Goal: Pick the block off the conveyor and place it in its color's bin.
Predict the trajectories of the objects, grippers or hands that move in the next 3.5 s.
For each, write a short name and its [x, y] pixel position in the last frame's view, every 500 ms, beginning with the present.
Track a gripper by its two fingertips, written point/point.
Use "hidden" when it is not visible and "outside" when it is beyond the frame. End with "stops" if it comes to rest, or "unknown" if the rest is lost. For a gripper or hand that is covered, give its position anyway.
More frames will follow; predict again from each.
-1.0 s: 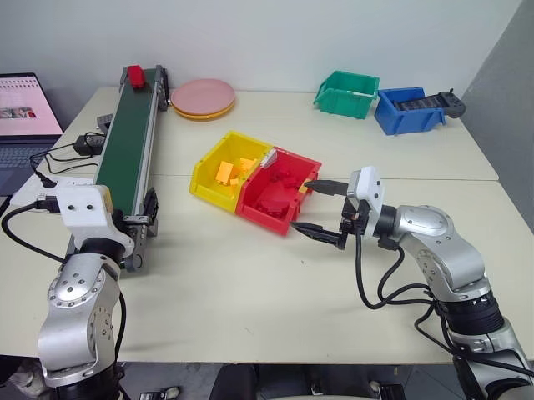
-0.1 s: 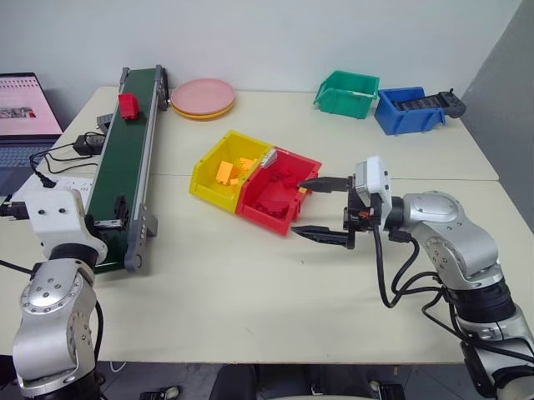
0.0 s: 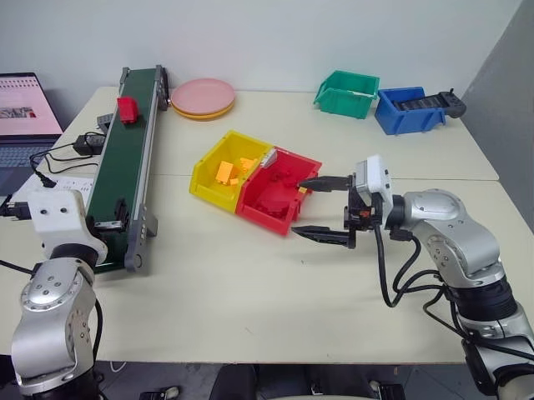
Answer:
red block: [128, 110] [121, 133] [114, 158] [107, 187] [110, 203] [179, 185] [274, 174] [285, 168]
left gripper: [68, 201]/[123, 199] [71, 188]/[124, 186] [74, 185]/[126, 183] [81, 193]/[127, 191] [99, 205]/[126, 199] [167, 183]/[192, 183] [266, 163]/[286, 174] [279, 157]/[298, 170]
right gripper: [290, 228]/[297, 184] [290, 230]/[294, 185] [290, 233]/[293, 186] [290, 237]/[294, 189] [290, 237]/[294, 189] [307, 231]/[313, 184] [338, 223]/[351, 178] [345, 222]/[364, 177]

